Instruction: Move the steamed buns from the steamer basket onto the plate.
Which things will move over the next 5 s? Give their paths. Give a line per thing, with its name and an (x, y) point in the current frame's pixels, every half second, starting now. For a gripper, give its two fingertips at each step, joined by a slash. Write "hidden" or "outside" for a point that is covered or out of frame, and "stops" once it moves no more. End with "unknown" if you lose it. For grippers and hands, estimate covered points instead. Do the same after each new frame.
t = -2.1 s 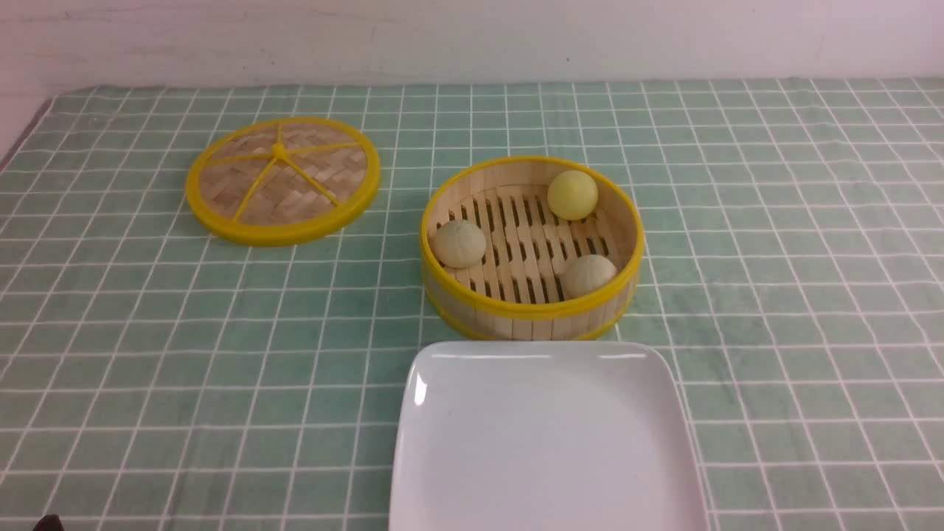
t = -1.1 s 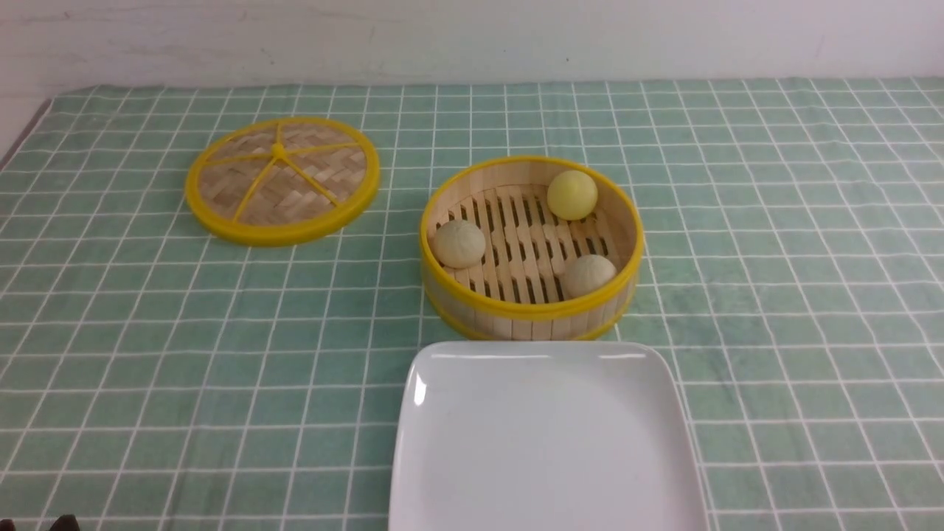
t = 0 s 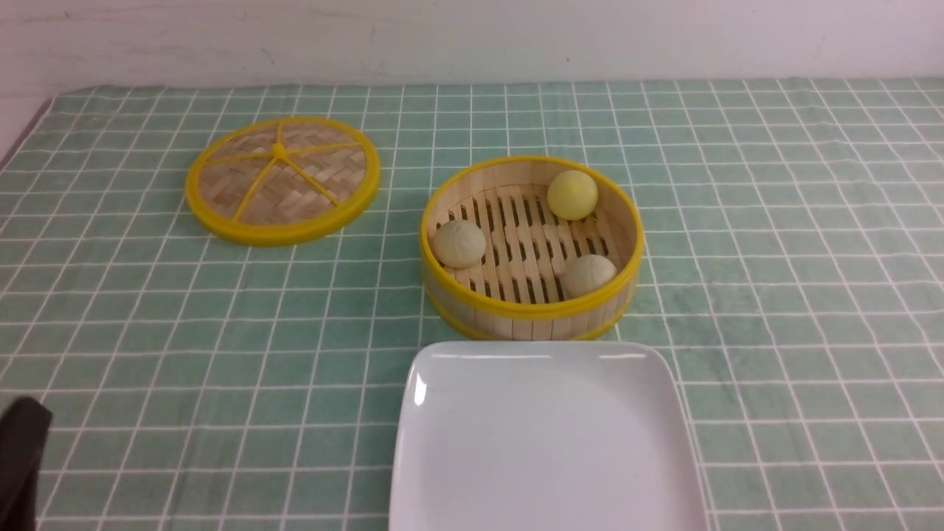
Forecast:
robot's left gripper: outside/(34, 417) outside outside outside outside outside outside (42, 477)/(114, 463) (29, 313)/(116, 305) (48, 272)/(130, 259) (116, 251)/(194, 245)
robot's right gripper: outside outside outside outside outside outside outside outside outside outside (821, 115)/(846, 107)

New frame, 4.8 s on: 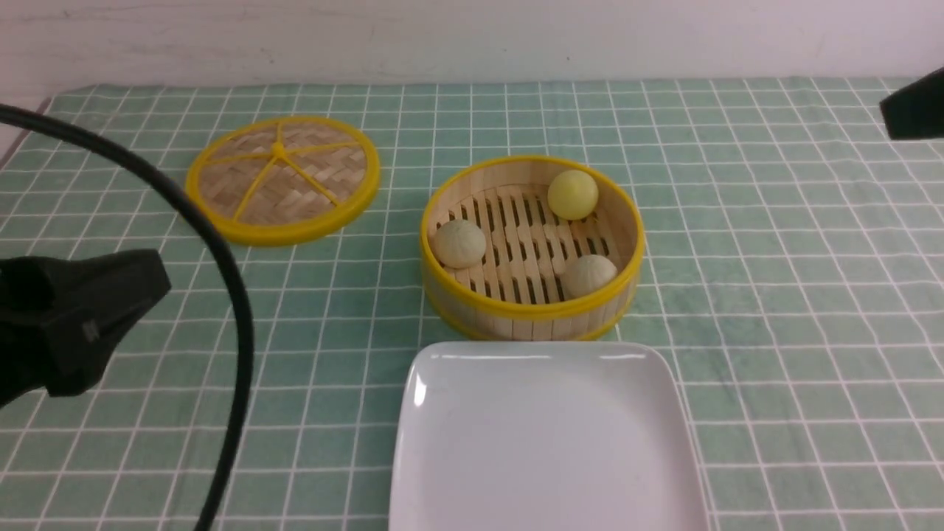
beige steamed bun: (588, 277) (588, 277) (588, 277) (588, 277) (588, 277) (588, 277) (588, 277) (594, 168) (632, 104) (679, 336) (640, 407)
robot's left gripper: (74, 279)/(155, 270) (182, 209)/(253, 203) (245, 152)/(308, 142) (256, 147)/(317, 141) (256, 147)/(317, 142) (256, 148)/(317, 142) (254, 146)/(316, 141) (252, 142)/(314, 136) (251, 140)/(313, 134) (247, 128)/(309, 121) (247, 128)/(309, 121)
robot's right gripper: (887, 118)/(917, 103) (736, 90)/(756, 77) (628, 174)/(647, 157) (596, 237)/(614, 219) (578, 243)/(595, 225) (583, 259)/(600, 241) (582, 275)/(600, 258) (588, 259)/(589, 258) (652, 24)/(653, 23) (676, 358)/(677, 357) (633, 397)/(635, 395)

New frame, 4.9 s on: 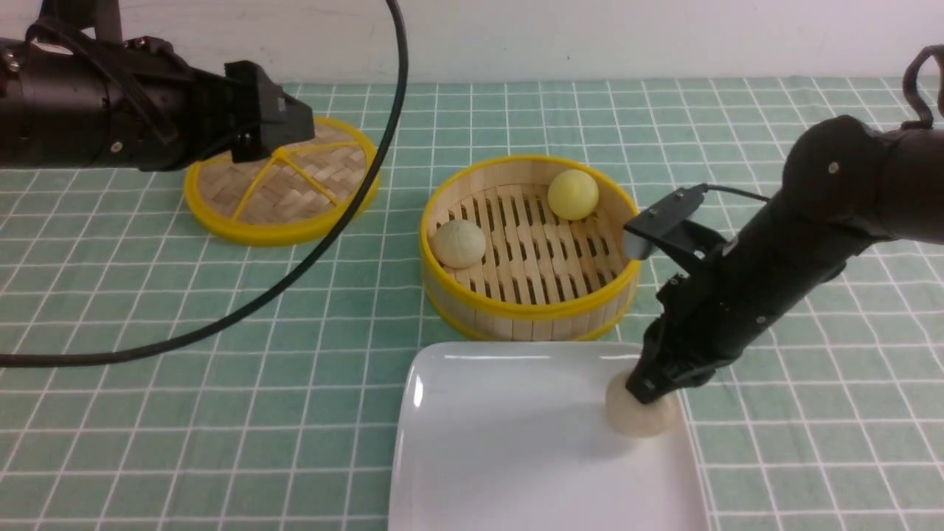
beige steamed bun: (459, 243) (459, 243) (459, 243) (459, 243) (456, 244) (451, 229) (420, 119) (422, 254) (444, 396) (457, 413) (460, 419)
robot's left gripper: (247, 128)/(309, 121) (258, 129)/(320, 124) (410, 138)/(454, 144) (432, 222)/(469, 237) (464, 210)/(493, 240) (454, 230)/(460, 236) (431, 27)/(435, 29) (445, 240)/(448, 241) (458, 394)/(461, 395) (456, 403)/(464, 407) (427, 389)/(485, 414)
robot's right gripper: (635, 393)/(636, 392) (619, 409)/(642, 382) (641, 256)/(678, 207) (745, 220)/(787, 161) (754, 236)/(795, 177) (756, 242)/(796, 183) (753, 233)/(794, 175) (747, 210)/(790, 153) (746, 211)/(789, 153) (748, 220)/(791, 163) (745, 208)/(788, 153)

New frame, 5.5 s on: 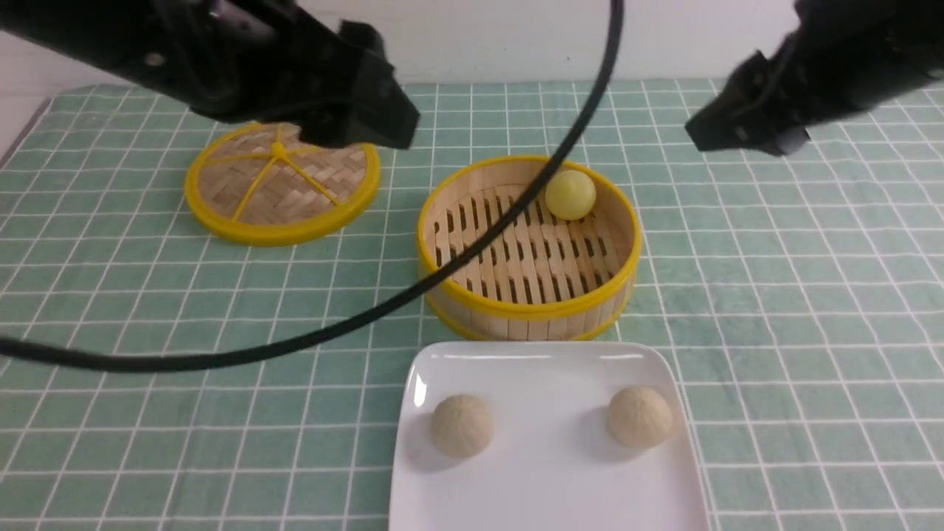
yellow steamed bun: (571, 195) (571, 195) (571, 195) (571, 195) (575, 196) (590, 227) (612, 279) (634, 330) (581, 378) (566, 413) (558, 418)
robot's left gripper: (325, 109)/(401, 126) (132, 27)/(232, 47) (114, 37)/(216, 58) (111, 50)/(213, 70) (90, 62)/(194, 82) (72, 59)/(178, 81) (78, 4)/(186, 23) outside/(187, 14) (103, 7)/(204, 25) (120, 16)/(219, 33) (121, 6)/(220, 23)
robot's right gripper: (692, 129)/(736, 96) (593, 187)/(622, 167) (559, 192)/(586, 169) (552, 183)/(578, 158) (570, 204)/(587, 186) (583, 138)/(584, 137) outside (642, 301)/(643, 300) (582, 370)/(583, 368) (567, 409)/(568, 407) (537, 350)/(563, 311)

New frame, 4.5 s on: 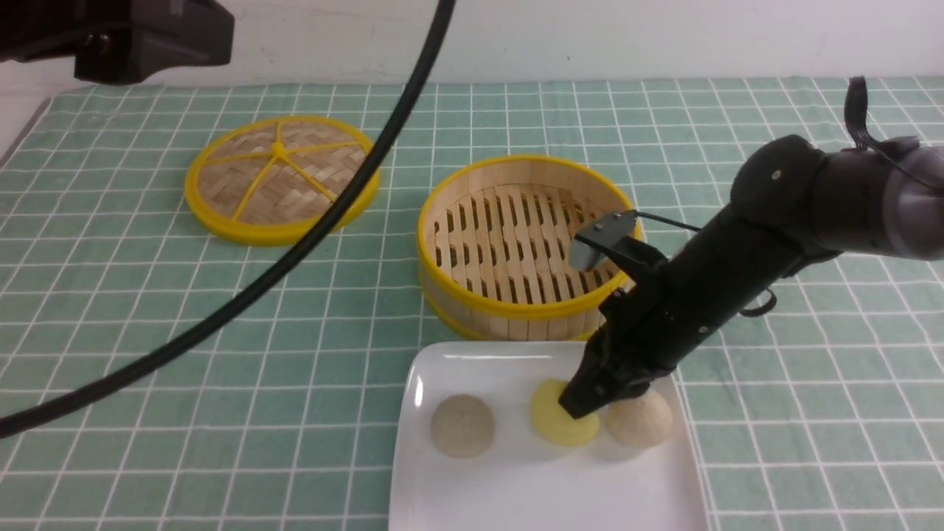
robot's left gripper: (120, 16)/(219, 33) (121, 6)/(220, 23) outside outside outside outside outside outside outside outside (145, 43)/(233, 63)
robot's right gripper: (567, 409)/(568, 407) (537, 350)/(563, 311) outside outside outside outside outside outside outside stops

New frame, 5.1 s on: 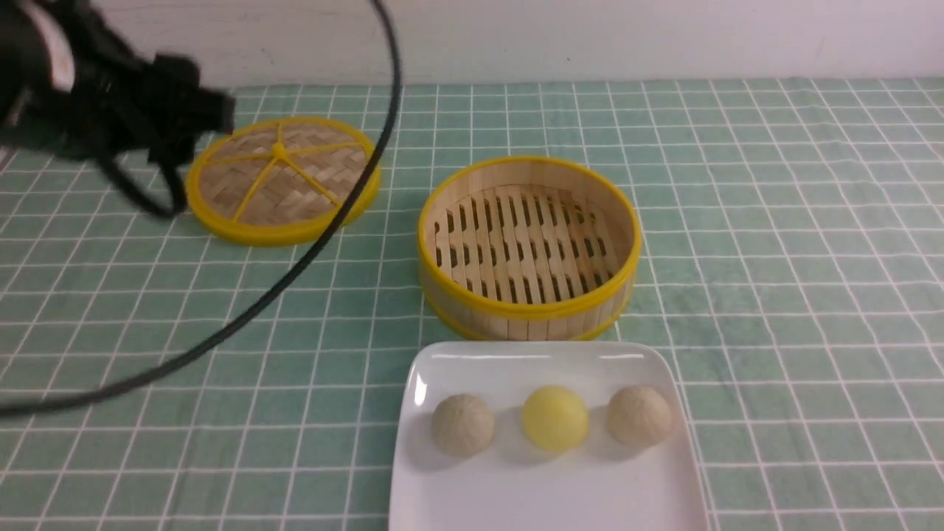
robot's left gripper: (100, 113)/(189, 123) outside/(85, 452) outside outside outside outside/(63, 529) outside outside outside stops

